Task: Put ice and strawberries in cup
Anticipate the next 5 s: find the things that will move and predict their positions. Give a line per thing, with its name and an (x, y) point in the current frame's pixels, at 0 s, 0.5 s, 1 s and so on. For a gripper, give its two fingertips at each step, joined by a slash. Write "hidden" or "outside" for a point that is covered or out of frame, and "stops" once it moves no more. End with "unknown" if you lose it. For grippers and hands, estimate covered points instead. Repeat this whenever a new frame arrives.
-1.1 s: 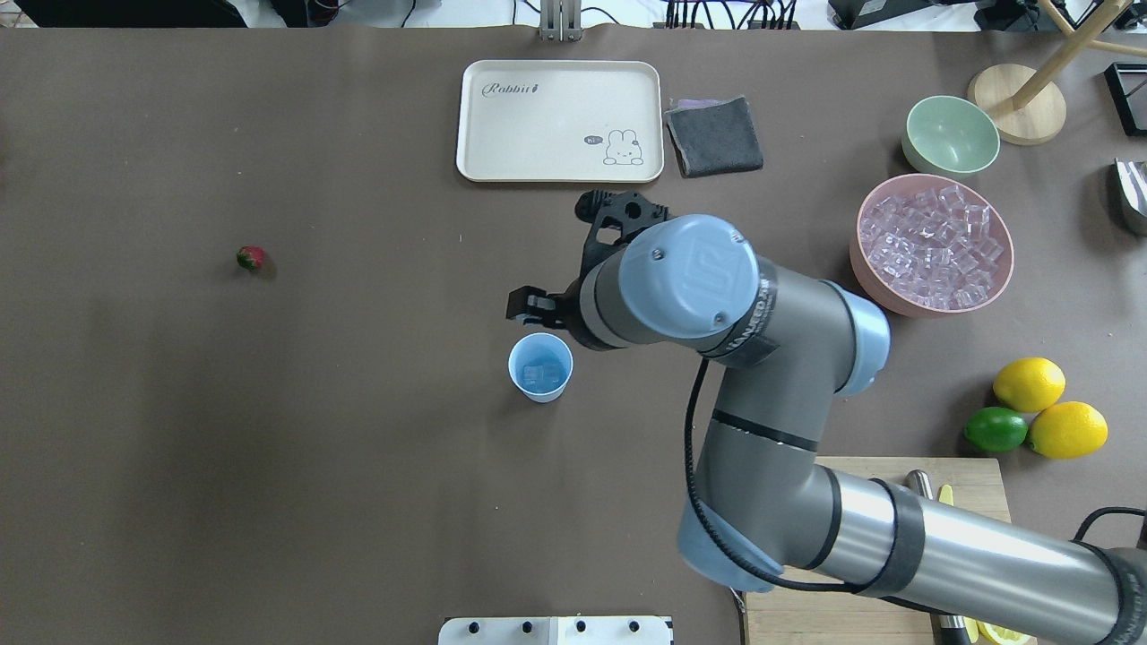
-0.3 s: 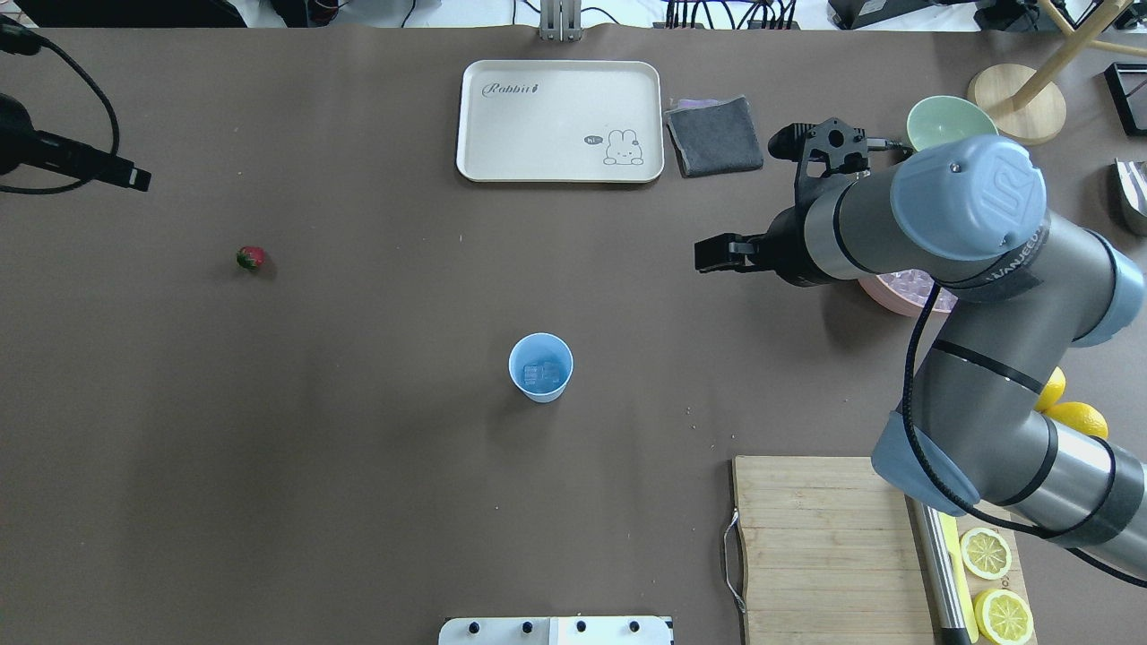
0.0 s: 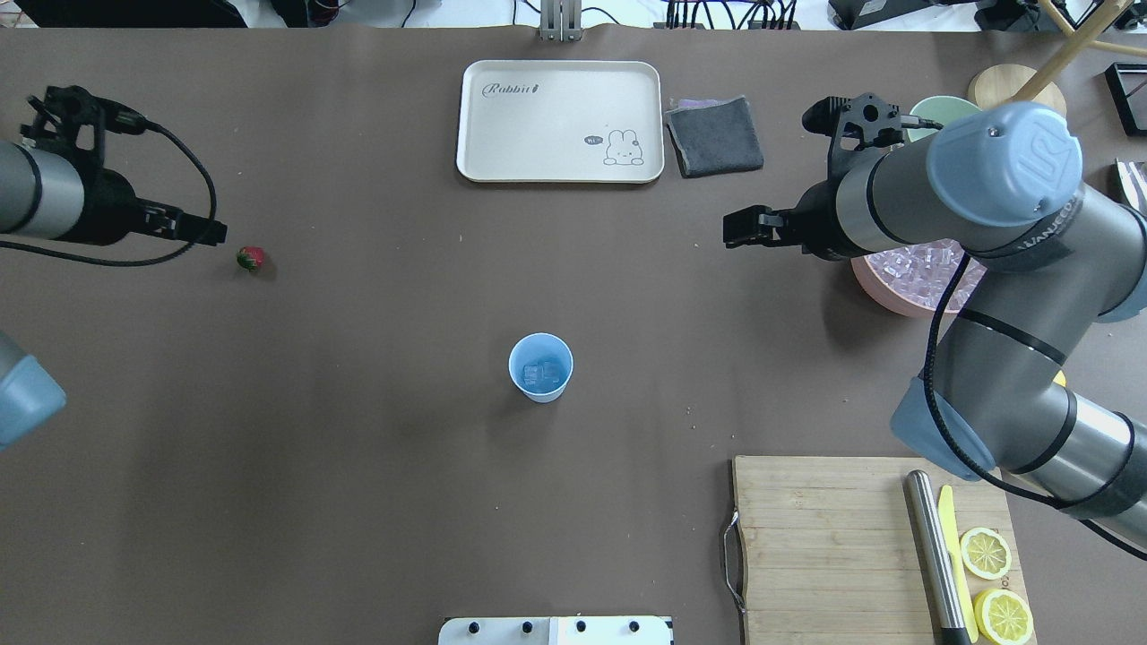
red strawberry: (253, 260) hidden hidden hidden hidden hidden hidden hidden hidden hidden (545, 378)
robot's left gripper: (158, 209)/(222, 227) (213, 244)/(274, 261) (235, 240)/(292, 257) (229, 238)/(286, 255) (230, 240)/(279, 254) (248, 244)/(267, 249) (238, 154)/(258, 157) (389, 178)/(411, 175) (523, 310)/(546, 309) (532, 333)/(555, 332) (505, 332)/(561, 330)
robot's right gripper: (725, 241)/(795, 246) (753, 231)/(821, 237) (757, 233)/(826, 238) (756, 233)/(824, 239) (754, 233)/(822, 239) (749, 236)/(817, 241) (741, 231)/(809, 236) (742, 229)/(810, 234) (751, 220)/(819, 225) (754, 217)/(822, 223) (759, 212)/(827, 219)

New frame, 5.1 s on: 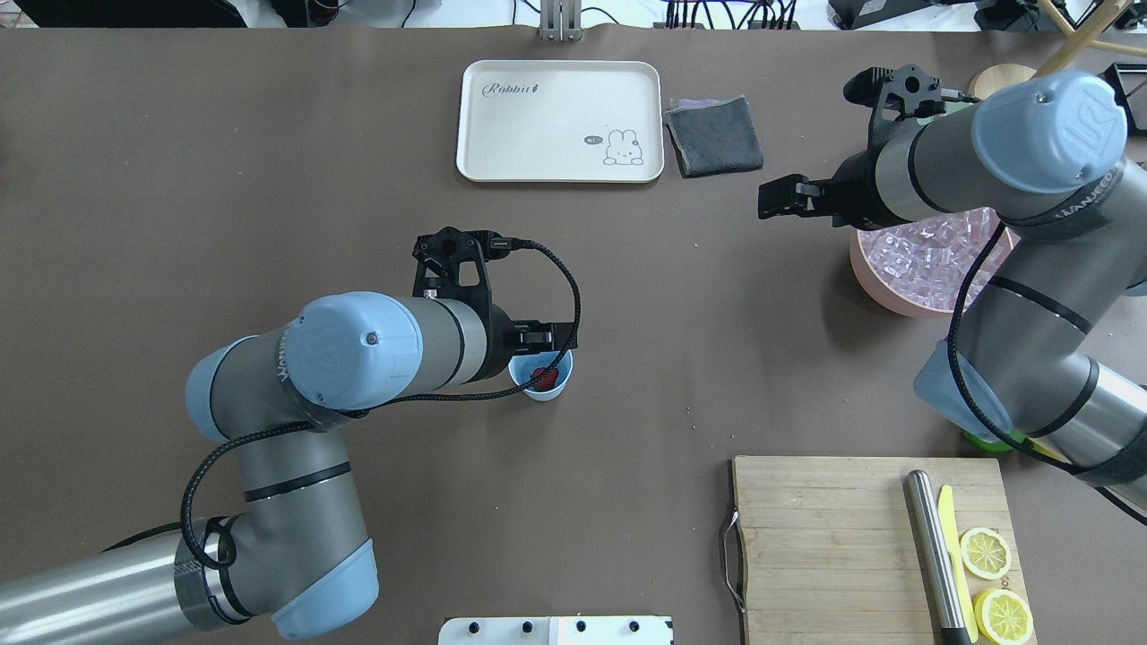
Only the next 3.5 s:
robot's left gripper: (499, 328)/(560, 327) (407, 211)/(474, 227) (283, 118)/(349, 144) outside/(65, 121) outside outside outside outside
robot's right gripper: (761, 210)/(830, 217) (809, 195)/(877, 201) (938, 199)/(1007, 199) outside outside outside outside outside

